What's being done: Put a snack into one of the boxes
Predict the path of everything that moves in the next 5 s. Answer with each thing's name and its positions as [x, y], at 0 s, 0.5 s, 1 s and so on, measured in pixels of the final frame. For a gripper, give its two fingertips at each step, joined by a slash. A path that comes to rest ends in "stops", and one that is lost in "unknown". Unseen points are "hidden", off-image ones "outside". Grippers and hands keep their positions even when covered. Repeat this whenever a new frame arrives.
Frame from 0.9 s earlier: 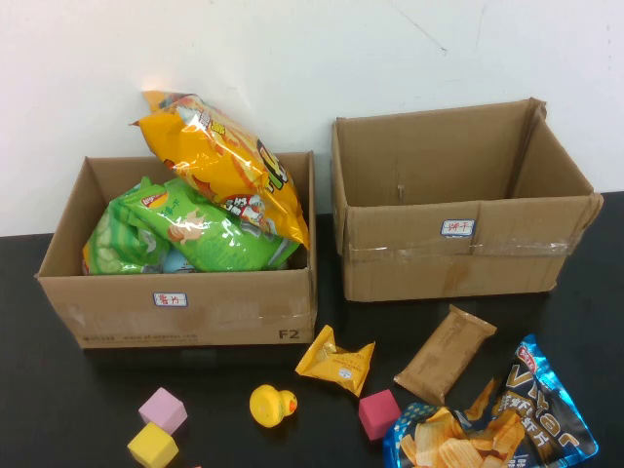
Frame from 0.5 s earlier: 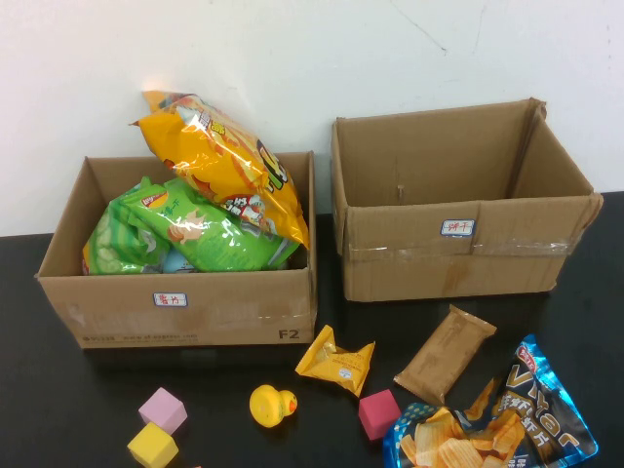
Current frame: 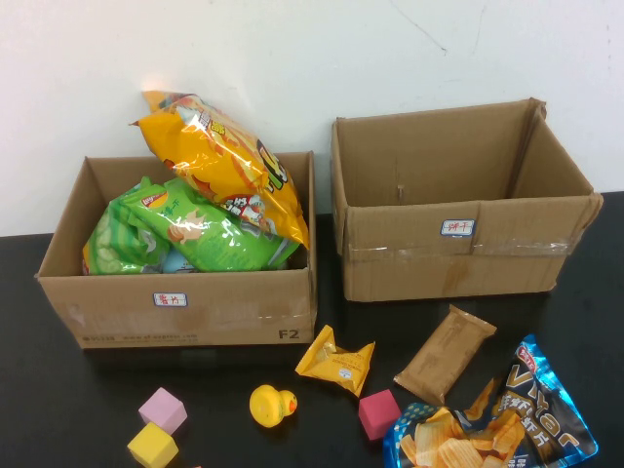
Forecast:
small yellow snack packet: [336, 362] [336, 362] [336, 362] [336, 362] [336, 362] [332, 359] [335, 353] [413, 279] [389, 86] [367, 227] [367, 227]
robot's left gripper: outside outside [5, 356]/[5, 356] [197, 275]/[197, 275] [309, 280]/[353, 311] [321, 280]/[371, 307] [327, 295]/[352, 307] [388, 224]/[412, 240] outside/[431, 7] outside [276, 93]/[277, 93]

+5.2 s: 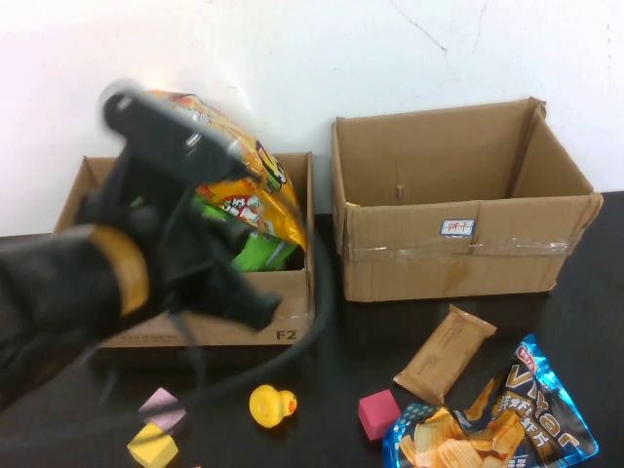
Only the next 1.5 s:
robot's left gripper: [221, 159]/[221, 159] [38, 278]/[38, 278] outside outside

